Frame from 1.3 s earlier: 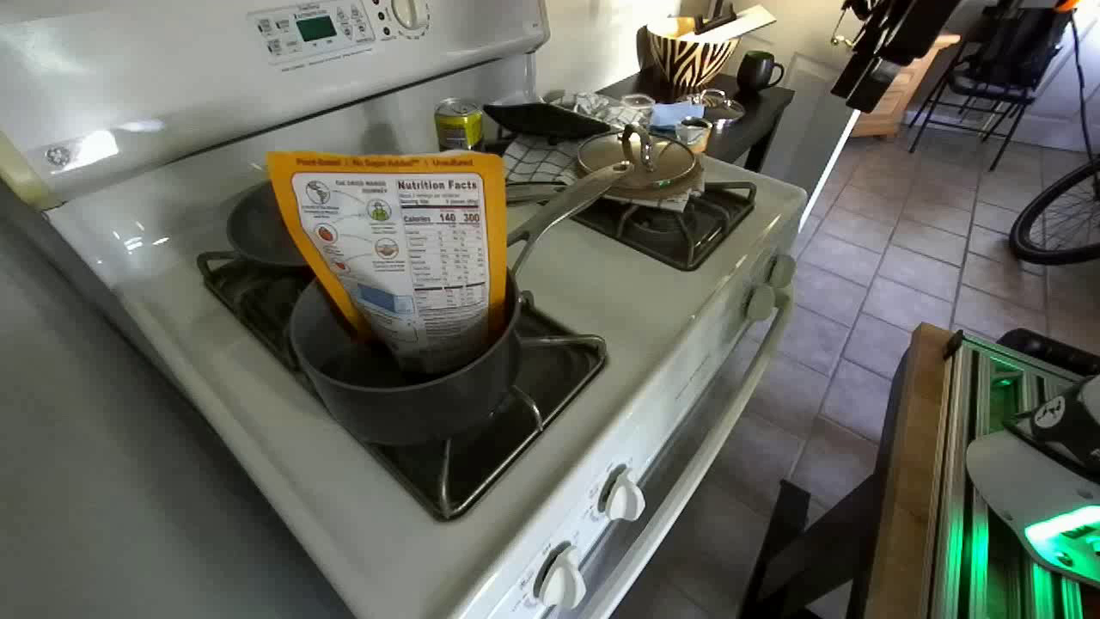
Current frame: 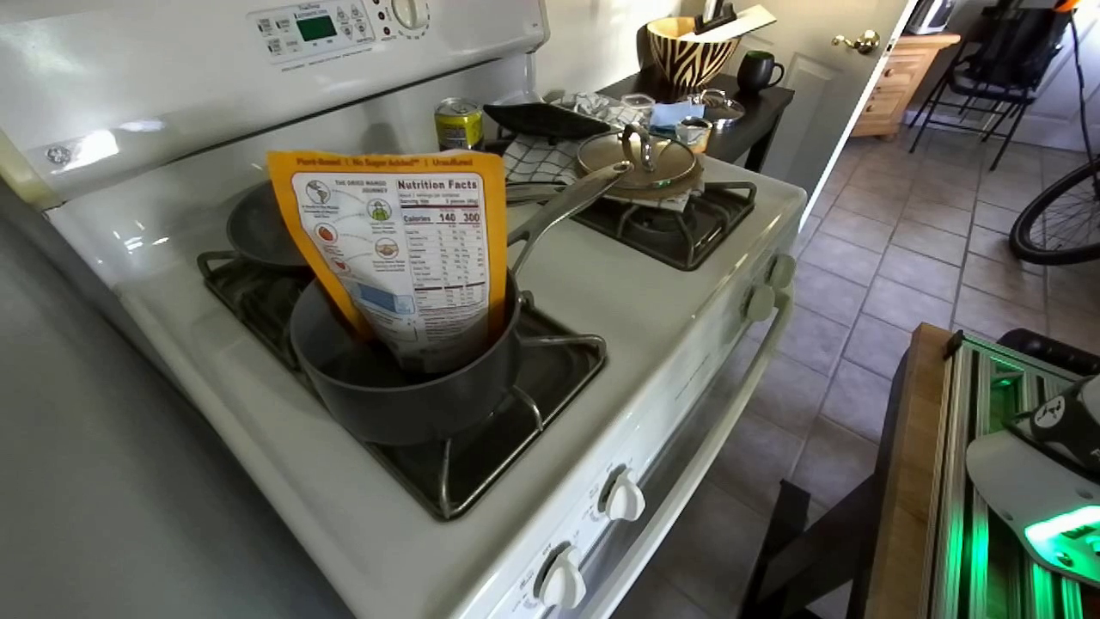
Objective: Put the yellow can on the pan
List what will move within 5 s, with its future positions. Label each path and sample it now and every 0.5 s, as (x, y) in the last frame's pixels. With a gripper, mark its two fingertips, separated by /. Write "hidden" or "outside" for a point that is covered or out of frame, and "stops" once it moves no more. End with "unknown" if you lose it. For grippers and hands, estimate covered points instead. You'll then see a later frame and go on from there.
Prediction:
yellow can: (461, 138) (461, 138) (461, 138) (461, 138) (461, 138) (461, 138) (459, 127) (457, 116) (444, 109) (398, 113) (353, 116)
gripper: outside outside outside (507, 48)/(483, 68) (467, 89)/(444, 109) (469, 96)/(451, 120) (462, 109)/(446, 134) (462, 118)/(451, 136) (440, 49)/(430, 67) (354, 1)/(354, 19) (306, 78)/(310, 102)

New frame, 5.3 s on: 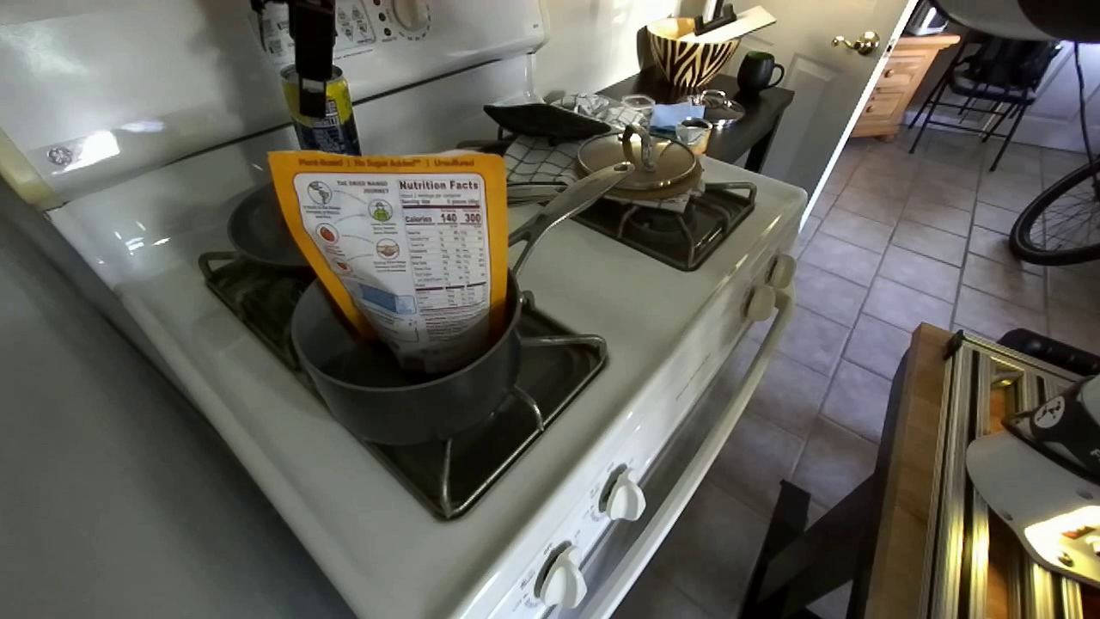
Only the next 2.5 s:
yellow can: (323, 119) (323, 126) (323, 133) (323, 140) stops
gripper: (312, 91)/(315, 114) (312, 99)/(315, 122) (311, 107)/(314, 131) (312, 114)/(315, 138) (311, 118)/(314, 143) (304, 75)/(308, 110)

